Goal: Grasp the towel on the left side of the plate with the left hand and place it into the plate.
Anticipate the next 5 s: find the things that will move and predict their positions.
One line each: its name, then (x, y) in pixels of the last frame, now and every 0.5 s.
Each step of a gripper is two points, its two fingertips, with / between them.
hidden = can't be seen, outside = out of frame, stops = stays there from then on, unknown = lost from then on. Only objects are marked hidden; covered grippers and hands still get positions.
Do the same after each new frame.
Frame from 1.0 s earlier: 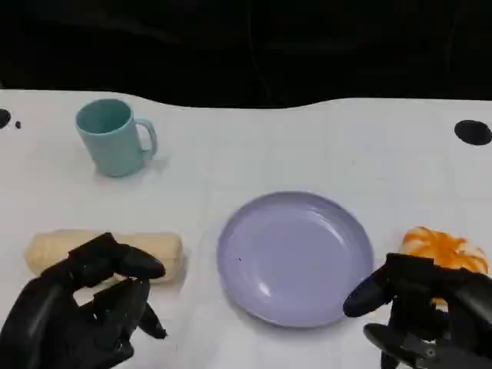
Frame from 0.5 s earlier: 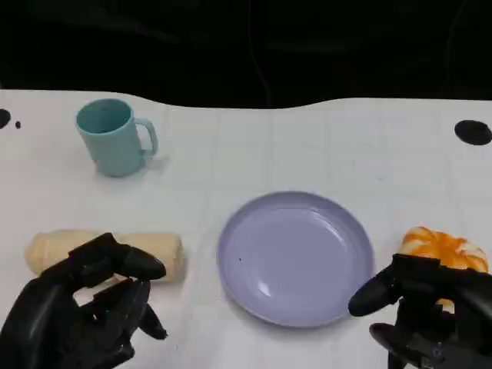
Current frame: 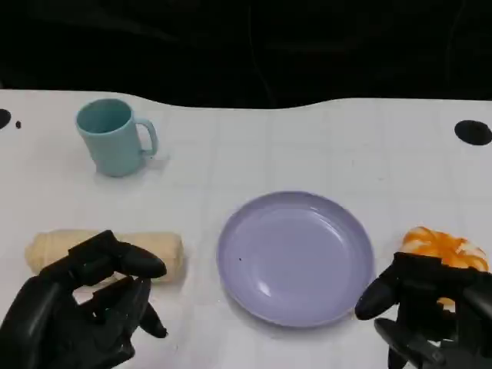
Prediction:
rolled beige towel: (105, 257) (105, 257) (105, 257) (104, 256) (101, 257) (105, 259) (156, 225) (264, 209) (287, 230) (289, 254) (289, 254)
left gripper: (146, 280)/(165, 271) (123, 281)/(143, 272) (108, 274)/(137, 240) (99, 270)/(133, 218) (111, 277)/(139, 236) (124, 279)/(146, 239) (183, 250)/(194, 201) (279, 239)/(297, 189) (296, 257)/(322, 213) (283, 239)/(319, 178) (233, 249)/(266, 199)
right gripper: (376, 323)/(357, 314) (391, 331)/(371, 329) (394, 336)/(376, 332) (397, 340)/(381, 335) (400, 344)/(385, 342) (399, 347)/(384, 345) (399, 348)/(383, 346) (397, 349)/(383, 347) (397, 349)/(382, 347) (396, 349)/(381, 347) (393, 342)/(377, 342)

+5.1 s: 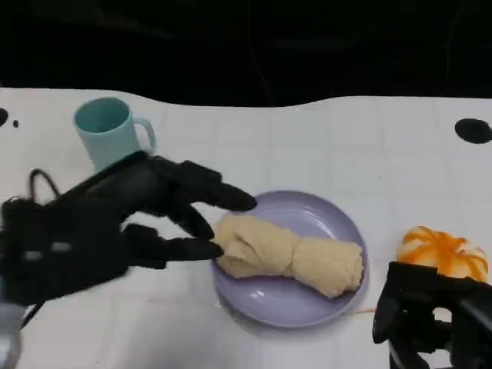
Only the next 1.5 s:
left gripper: (223, 251)/(256, 204) (194, 264)/(223, 234) (164, 278)/(190, 263) (147, 286)/(170, 281)

